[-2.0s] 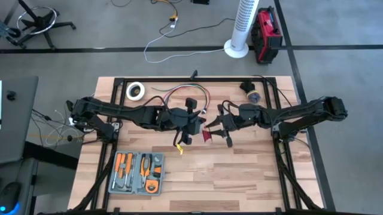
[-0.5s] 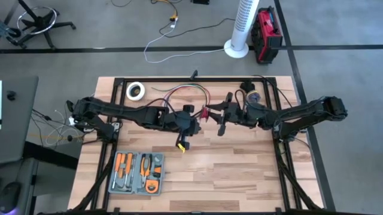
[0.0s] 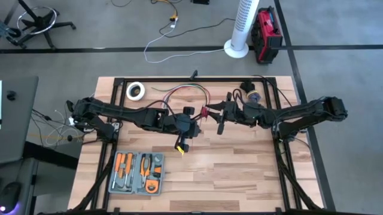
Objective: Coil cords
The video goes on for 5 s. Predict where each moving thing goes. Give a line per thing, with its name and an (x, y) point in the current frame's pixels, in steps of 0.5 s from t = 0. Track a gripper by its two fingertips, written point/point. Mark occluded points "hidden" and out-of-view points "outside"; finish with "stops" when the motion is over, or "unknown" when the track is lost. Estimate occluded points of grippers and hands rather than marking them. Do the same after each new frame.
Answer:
red wire spool: (204, 112) (204, 112) (204, 111) (204, 114) (205, 118) (205, 123) (205, 130) (205, 130) (206, 128) (208, 124) (209, 120)
thin red wire: (202, 116) (202, 116) (202, 116) (202, 118) (203, 120) (203, 123) (202, 125) (201, 124) (202, 123) (205, 122) (206, 119)
left gripper: (201, 113)/(202, 116) (201, 113)/(202, 115) (201, 113)/(202, 115) (202, 114)/(203, 119) (202, 113)/(202, 123) (202, 110)/(203, 120) (201, 105)/(204, 116) (202, 101)/(202, 114) (203, 103)/(203, 116) (206, 107)/(205, 119) (207, 112)/(207, 121)
right gripper: (205, 106)/(206, 112) (205, 105)/(206, 112) (205, 105)/(206, 111) (205, 107)/(207, 114) (206, 111)/(207, 117) (206, 116)/(208, 122) (205, 122)/(208, 128) (203, 122)/(207, 128) (204, 119)/(208, 126) (207, 115)/(210, 123) (208, 111)/(211, 119)

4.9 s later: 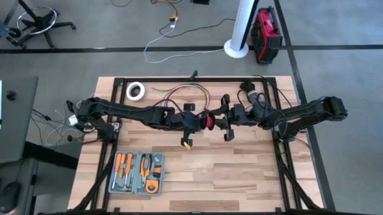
red wire spool: (209, 122) (205, 112) (203, 113) (204, 119) (204, 127) (205, 129) (208, 129) (211, 129) (210, 130) (208, 131) (207, 131)
thin red wire: (206, 121) (202, 115) (201, 116) (202, 119) (202, 122) (198, 121) (199, 120) (200, 120) (199, 121) stops
left gripper: (208, 110)/(207, 121) (203, 116)/(208, 121) (205, 118)/(208, 121) (203, 116)/(205, 125) (208, 109)/(205, 121) (203, 91)/(198, 104) (198, 100)/(195, 111) (193, 109)/(193, 119) (192, 115)/(193, 123) (194, 118)/(194, 126) (197, 118)/(197, 127)
right gripper: (209, 112)/(212, 121) (206, 105)/(209, 112) (205, 107)/(206, 114) (205, 113)/(207, 120) (205, 119)/(206, 125) (204, 121)/(207, 127) (207, 121)/(210, 127) (209, 121)/(213, 127) (208, 122)/(212, 128) (206, 124)/(210, 129) (205, 124)/(210, 129)

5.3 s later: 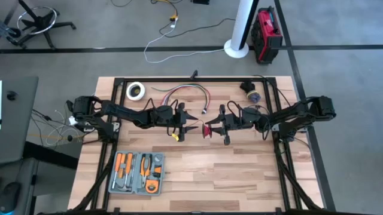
red wire spool: (207, 131) (207, 133) (207, 127) (207, 121) (206, 115) (206, 123) (206, 131) (205, 126) (204, 114) (204, 113) (205, 128)
thin red wire: (196, 122) (197, 124) (199, 126) (202, 128) (204, 131) (199, 126) (194, 121) (191, 118) (194, 124) (196, 132) (189, 128)
left gripper: (199, 119)/(199, 127) (200, 118)/(200, 125) (199, 123)/(199, 129) (198, 129)/(197, 133) (197, 135)/(196, 136) (194, 122)/(194, 123) (191, 108)/(191, 110) (191, 110)/(191, 111) (188, 126)/(188, 127) (188, 137)/(187, 139) (189, 123)/(189, 125)
right gripper: (205, 124)/(209, 129) (204, 125)/(209, 130) (205, 119)/(209, 125) (205, 114)/(209, 120) (206, 109)/(209, 115) (204, 117)/(209, 122) (203, 125)/(208, 130) (204, 120)/(208, 125) (205, 108)/(207, 113) (204, 106)/(207, 112) (203, 120)/(207, 126)

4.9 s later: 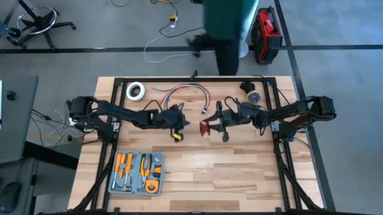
thin red wire: (190, 127) (188, 129) (187, 131) (187, 133) (189, 134) (189, 141) (188, 144) (187, 144) (187, 145) (187, 141) (188, 138)
left gripper: (190, 122)/(190, 124) (184, 126)/(184, 128) (179, 130)/(179, 132) (180, 130)/(180, 134) (186, 127)/(185, 133) (195, 124)/(195, 133) (200, 126)/(199, 132) (202, 126)/(202, 130) (202, 128)/(202, 130) (200, 123)/(200, 124) (194, 125)/(194, 127)

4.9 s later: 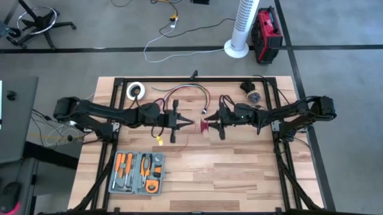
red wire spool: (204, 125) (203, 118) (206, 138) (206, 135) (205, 129) (204, 126) (204, 125) (204, 125) (204, 127) (204, 128) (204, 131)
thin red wire: (186, 139) (196, 137) (190, 127) (190, 119) (187, 126) (185, 134) (186, 133) (186, 132) (183, 129) (182, 131) (180, 137)
left gripper: (194, 122)/(194, 123) (193, 140)/(193, 141) (189, 115)/(189, 117) (184, 102)/(184, 104) (183, 115)/(183, 117) (185, 125)/(185, 129) (187, 122)/(187, 128) (186, 119)/(187, 126) (181, 118)/(180, 124) (188, 122)/(189, 129) (200, 123)/(200, 129)
right gripper: (203, 119)/(207, 124) (203, 111)/(206, 117) (203, 130)/(208, 135) (203, 128)/(208, 133) (203, 123)/(208, 128) (203, 119)/(207, 125) (203, 118)/(207, 124) (203, 118)/(207, 124) (203, 121)/(207, 125) (203, 121)/(207, 126) (202, 124)/(207, 130)

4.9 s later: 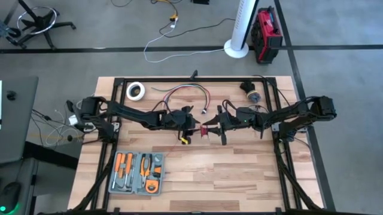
red wire spool: (204, 131) (204, 131) (204, 129) (204, 128) (204, 125) (205, 120) (206, 109) (203, 111) (205, 136) (205, 124) (205, 111)
thin red wire: (180, 137) (180, 136) (183, 134) (187, 131) (189, 127) (189, 122) (190, 119) (188, 120) (187, 122) (181, 121) (178, 120)
left gripper: (200, 122)/(200, 130) (200, 123)/(200, 126) (197, 126)/(197, 128) (193, 129)/(193, 131) (190, 127)/(190, 129) (189, 119)/(189, 121) (186, 122)/(186, 124) (183, 125)/(183, 127) (183, 118)/(183, 119) (175, 107)/(175, 109) (170, 108)/(171, 109)
right gripper: (202, 124)/(207, 130) (202, 124)/(207, 129) (202, 122)/(207, 128) (203, 121)/(207, 126) (204, 118)/(207, 123) (206, 114)/(208, 119) (211, 104)/(210, 110) (206, 106)/(207, 112) (202, 128)/(208, 133) (206, 117)/(208, 123) (209, 105)/(209, 111)

